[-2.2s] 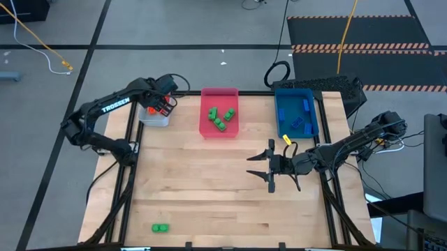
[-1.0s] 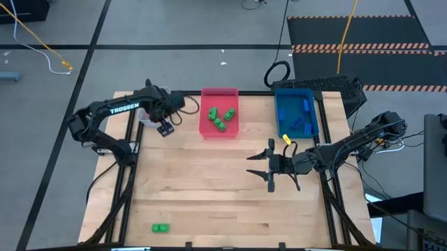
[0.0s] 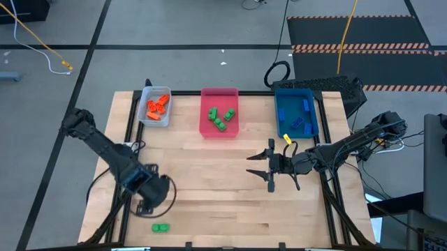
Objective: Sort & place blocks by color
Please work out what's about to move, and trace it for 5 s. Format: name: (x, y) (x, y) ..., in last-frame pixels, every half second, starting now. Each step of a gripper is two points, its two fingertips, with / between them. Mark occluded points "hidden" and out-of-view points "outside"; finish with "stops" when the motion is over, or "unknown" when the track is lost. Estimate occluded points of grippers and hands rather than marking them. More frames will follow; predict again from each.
green block: (160, 228) (160, 228) (160, 228) hidden hidden hidden hidden (223, 105) stops
robot's left gripper: (156, 186)/(154, 201) (153, 209)/(151, 224) (157, 216)/(155, 235) (160, 216)/(158, 234) (165, 214)/(164, 220) (200, 165)/(200, 171) (217, 112)/(220, 119) (220, 99)/(223, 104) (220, 122)/(221, 128) (217, 155)/(217, 157) (210, 156)/(210, 156)
robot's right gripper: (246, 168)/(247, 158) (246, 168)/(247, 158) (246, 168)/(247, 158) (246, 168)/(247, 158) (246, 168)/(247, 158) (246, 168)/(247, 158) (246, 168)/(247, 158) (246, 169)/(247, 158) (247, 160)/(249, 150) (247, 155)/(251, 146) (242, 148)/(244, 144)

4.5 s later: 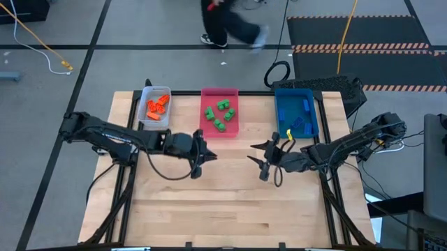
robot's left gripper: (217, 155)/(217, 157) (210, 156)/(210, 156) (197, 152)/(197, 152) (188, 154)/(188, 154) (183, 155)/(183, 156) (181, 155)/(181, 155) (177, 153)/(177, 153) stops
robot's right gripper: (247, 155)/(251, 146) (242, 148)/(244, 144) (254, 146)/(254, 146) (271, 148)/(271, 148) (277, 150)/(277, 150) stops

